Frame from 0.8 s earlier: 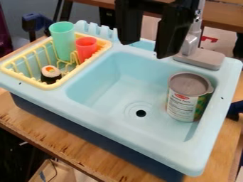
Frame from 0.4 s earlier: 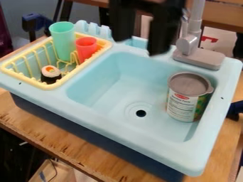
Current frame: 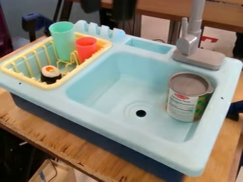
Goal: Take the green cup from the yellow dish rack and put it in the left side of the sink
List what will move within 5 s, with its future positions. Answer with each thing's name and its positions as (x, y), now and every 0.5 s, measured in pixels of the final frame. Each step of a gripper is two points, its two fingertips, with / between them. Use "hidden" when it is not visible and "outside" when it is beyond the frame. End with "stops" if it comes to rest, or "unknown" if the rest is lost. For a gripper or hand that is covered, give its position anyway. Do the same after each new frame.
green plastic cup: (63, 41) (63, 41) (63, 41) (63, 41) (63, 41) (63, 41) (70, 43) (88, 48) (106, 52) (118, 63) (108, 82)
black robot gripper: (91, 11)/(122, 20) outside (51, 6)/(73, 12) (54, 17)/(74, 22) (58, 27)/(76, 32) (63, 33)/(76, 37) (74, 37)/(80, 39) (92, 41)/(98, 44) (110, 46)/(116, 48) (123, 56)/(128, 59) (113, 76)/(118, 79)

